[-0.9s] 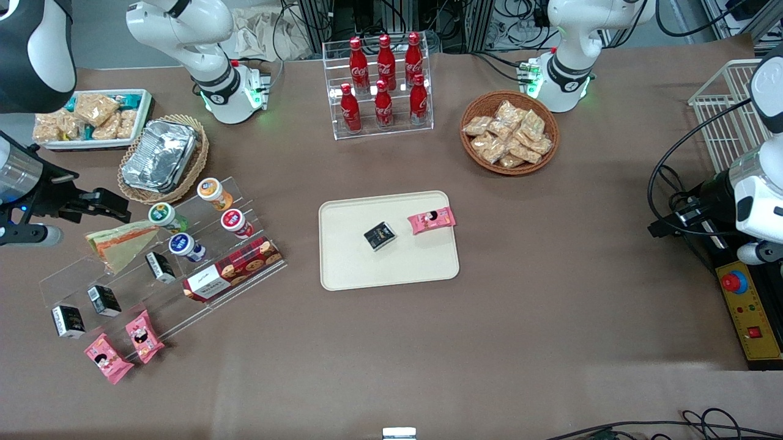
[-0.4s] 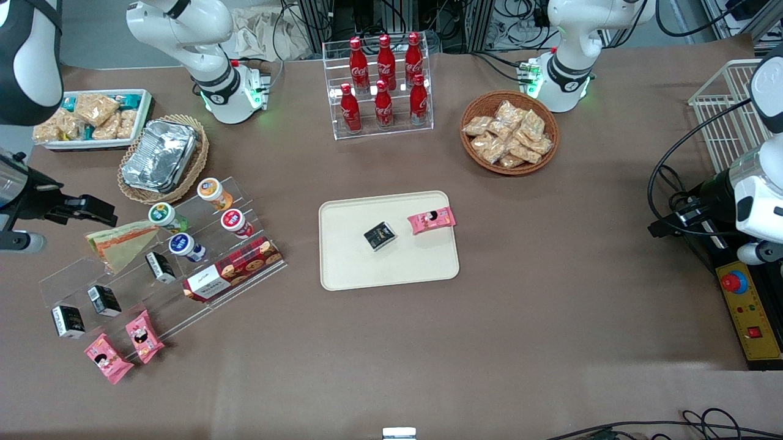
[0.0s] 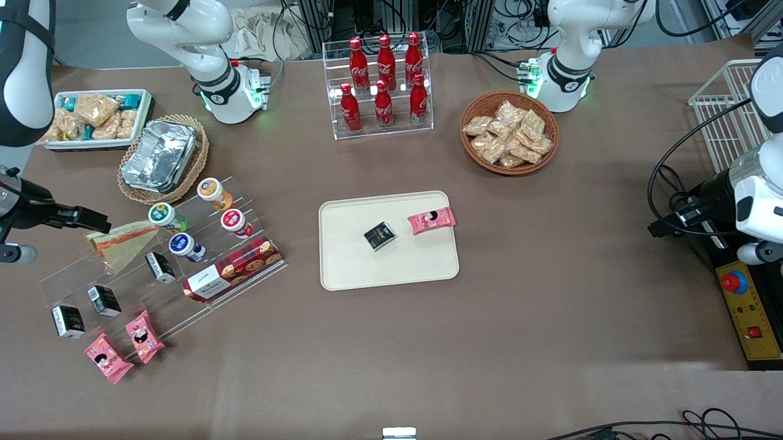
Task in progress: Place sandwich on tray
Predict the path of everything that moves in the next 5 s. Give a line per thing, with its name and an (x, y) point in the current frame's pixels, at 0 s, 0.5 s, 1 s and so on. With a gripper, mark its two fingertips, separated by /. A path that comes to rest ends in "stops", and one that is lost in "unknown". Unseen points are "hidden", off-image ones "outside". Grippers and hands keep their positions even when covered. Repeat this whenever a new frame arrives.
wrapped triangular sandwich: (122, 244) (122, 244) (122, 244) (122, 244) (122, 244) (122, 244) (122, 244) (122, 244) (125, 243) (119, 239) (91, 226)
gripper: (66, 223)/(108, 228) (59, 215)/(92, 237) (34, 228)/(66, 254) (47, 233)/(74, 259) (68, 236)/(93, 261) (74, 237)/(97, 262) (83, 238)/(105, 263) (93, 240)/(113, 264) (104, 247)/(114, 259) (104, 246)/(112, 253) (71, 233)/(76, 237)

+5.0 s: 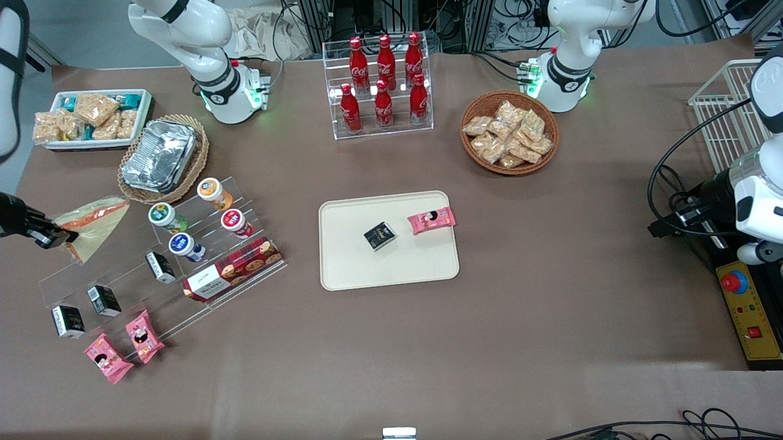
wrapped triangular sandwich: (91, 226) (177, 223) (286, 232) (329, 246) (371, 260) (381, 262) stops
gripper: (71, 233)/(76, 237) (155, 230)/(160, 236) (265, 236)/(267, 243) (335, 246)/(337, 252) (353, 260)/(355, 266) (367, 260)/(368, 266) (364, 256)/(367, 276) (358, 249)/(364, 281) (323, 231)/(338, 264) (245, 224)/(276, 247) (134, 233)/(172, 243)

